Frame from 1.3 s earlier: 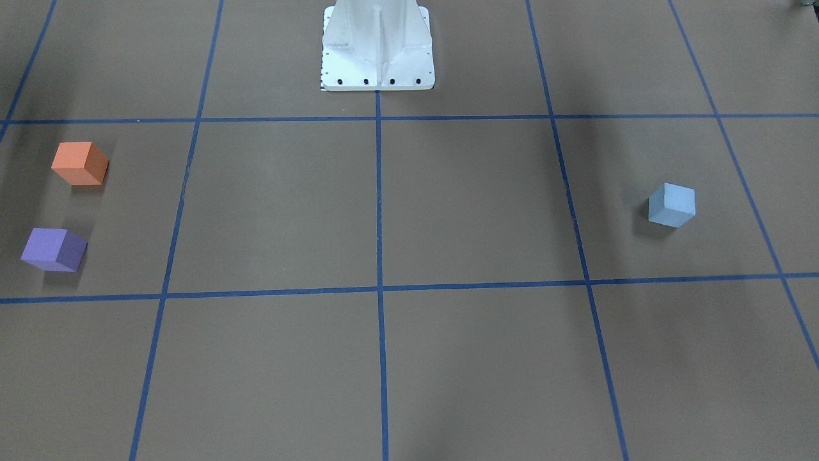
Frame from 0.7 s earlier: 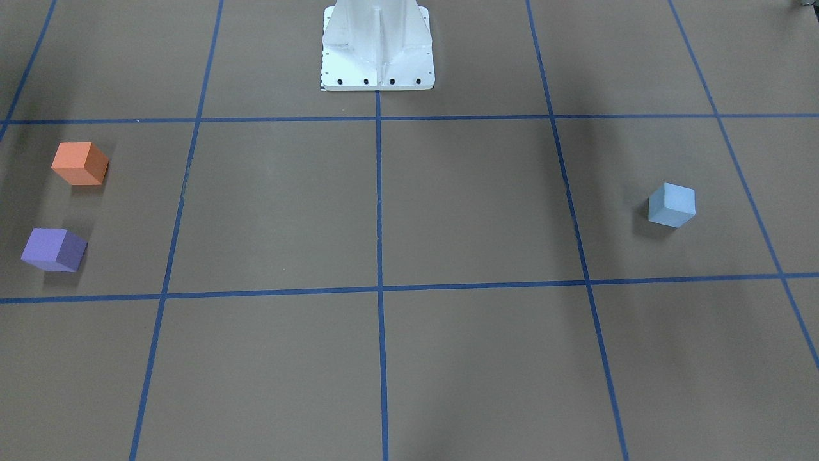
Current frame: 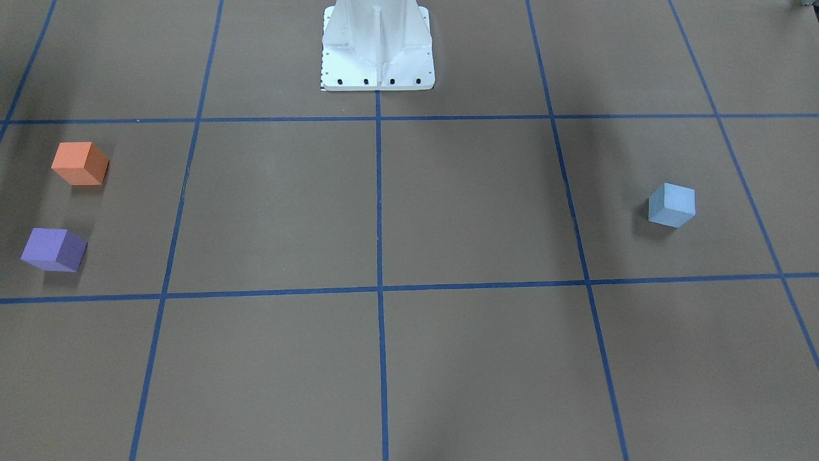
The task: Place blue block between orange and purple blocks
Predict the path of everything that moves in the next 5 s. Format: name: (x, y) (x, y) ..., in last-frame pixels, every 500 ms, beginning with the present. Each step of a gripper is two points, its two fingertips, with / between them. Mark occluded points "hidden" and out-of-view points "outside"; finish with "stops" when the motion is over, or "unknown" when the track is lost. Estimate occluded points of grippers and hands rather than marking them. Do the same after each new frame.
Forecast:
light blue block: (672, 205) (672, 205) (672, 205) (672, 205) (672, 205) (666, 207) (616, 212) (537, 218) (474, 218) (410, 218) (379, 218)
robot's left gripper: outside outside/(798, 167) (748, 203)/(706, 184) (706, 207)/(664, 193) (689, 206)/(648, 195) (678, 210)/(650, 203) (638, 214)/(611, 206) (504, 209)/(476, 203) (397, 199)/(368, 198) (390, 214)/(361, 215) (400, 217)/(355, 216)

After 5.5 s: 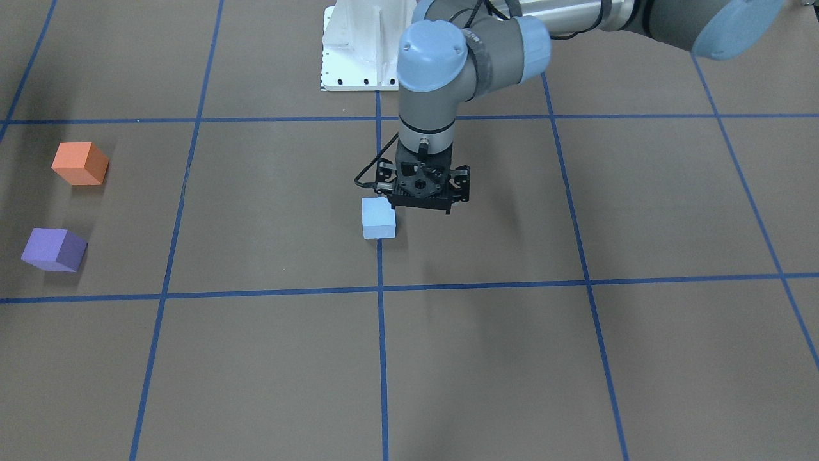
light blue block: (379, 218) (379, 218) (379, 218) (379, 218) (379, 218) (379, 218) (379, 218) (379, 218) (379, 218) (292, 226) (203, 235)
robot's left gripper: (442, 212)/(393, 206) (530, 217)/(480, 215) (653, 229)/(601, 224) outside/(784, 198) outside outside outside stops
robot's right gripper: outside outside (48, 161)/outside (237, 175)/(187, 198) (345, 175)/(295, 187) (388, 187)/(341, 194) (398, 205)/(354, 212) (404, 214)/(360, 220) (397, 220)/(364, 224) (381, 221)/(350, 226) (264, 232)/(230, 240)

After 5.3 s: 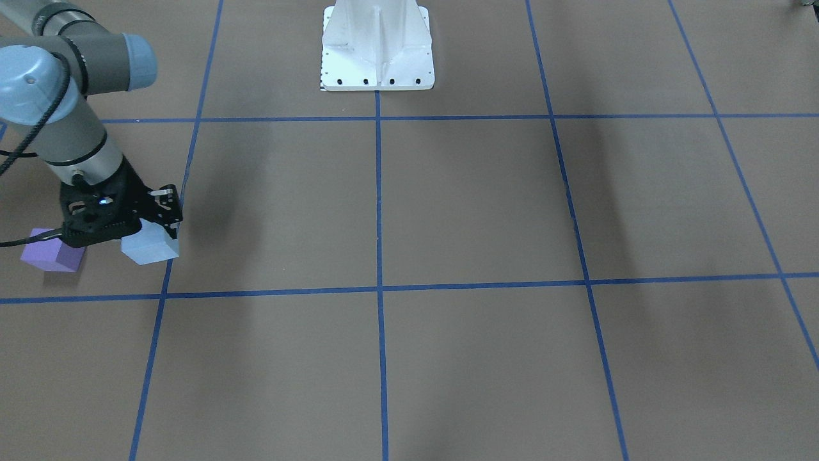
light blue block: (150, 241) (109, 226) (68, 212) (49, 202) (58, 199) (63, 200) (65, 203) stops
robot's right gripper: (182, 237)/(145, 246) (74, 220)/(37, 228) (59, 206)/(25, 210) (80, 202)/(48, 205) (87, 200)/(55, 202) (89, 203)/(58, 206) (93, 206)/(62, 209) (94, 206)/(63, 209) (100, 202)/(53, 206) (69, 196)/(20, 201) outside

